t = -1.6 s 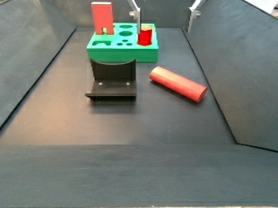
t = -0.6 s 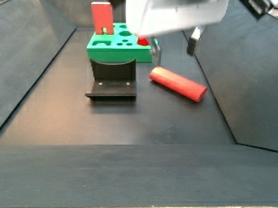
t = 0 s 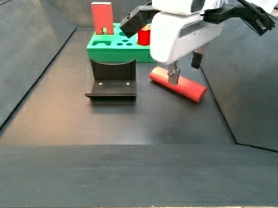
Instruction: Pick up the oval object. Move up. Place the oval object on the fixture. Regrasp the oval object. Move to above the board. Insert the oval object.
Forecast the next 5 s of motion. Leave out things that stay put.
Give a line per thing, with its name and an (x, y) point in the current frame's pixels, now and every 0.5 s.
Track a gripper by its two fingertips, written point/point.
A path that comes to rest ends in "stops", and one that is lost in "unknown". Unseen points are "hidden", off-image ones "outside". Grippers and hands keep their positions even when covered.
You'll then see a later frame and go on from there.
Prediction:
red oval peg: (178, 84) (178, 84) (178, 84) (178, 84) (178, 84) (180, 84) (180, 83) (180, 77) (183, 60) (187, 43) (191, 25)
gripper: (174, 82)/(193, 68) (179, 89)/(194, 73) (186, 94)/(200, 79) (185, 101)/(200, 86) (186, 105)/(199, 90) (191, 100)/(197, 93) (192, 101)/(198, 94) (193, 93)/(199, 86) (195, 81)/(202, 74) (199, 65)/(206, 59) (206, 46)/(213, 40)

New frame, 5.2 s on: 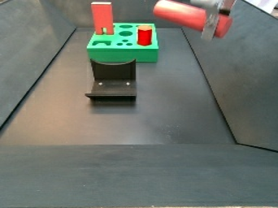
red oval peg: (192, 18) (182, 12) (169, 8) (155, 7) (142, 8) (131, 10) (122, 16) (116, 29) (113, 44) (113, 56) (113, 65)
gripper: (209, 37)/(215, 32) (191, 28)/(203, 24) (168, 24)/(184, 23) (149, 22)/(165, 23) (135, 26)/(152, 27) (122, 28)/(140, 27) (110, 27)/(128, 26) (104, 37)/(121, 37) (106, 62)/(121, 62) (106, 84)/(120, 84) (97, 86)/(127, 85)

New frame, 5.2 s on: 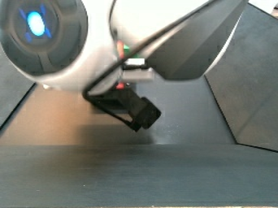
gripper: (95, 79)/(126, 79) (90, 58)/(125, 58) (101, 53)/(137, 52) (122, 53)/(157, 53) (139, 49)/(172, 52) (143, 41)/(170, 47) (146, 41)/(167, 49) (149, 43)/(162, 49) (151, 45)/(157, 47) (149, 45)/(151, 46) (138, 46)/(138, 47)

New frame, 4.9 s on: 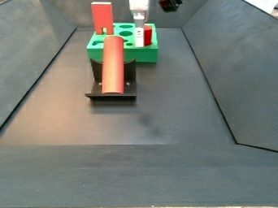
gripper: (140, 46)/(140, 47) (130, 46)/(128, 47) (122, 46)/(119, 47) (116, 46)/(112, 47) stops

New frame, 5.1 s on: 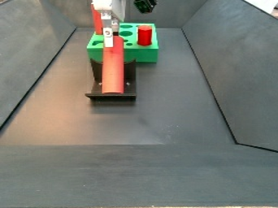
red oval peg: (113, 65) (114, 50) (116, 36) (117, 17) (133, 4) (150, 1) hidden hidden hidden hidden hidden
gripper: (115, 46)/(110, 47) (113, 44)/(110, 44) (116, 20)/(112, 16) outside outside outside outside outside outside outside outside

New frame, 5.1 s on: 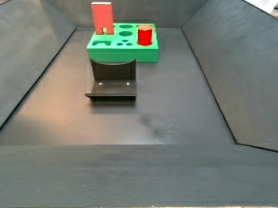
red oval peg: hidden hidden hidden (138, 1) (135, 2) (132, 2) (129, 4) (125, 7) (126, 8) (126, 9) (126, 11)
gripper: outside outside outside outside outside outside outside outside outside outside (126, 3)/(126, 5)

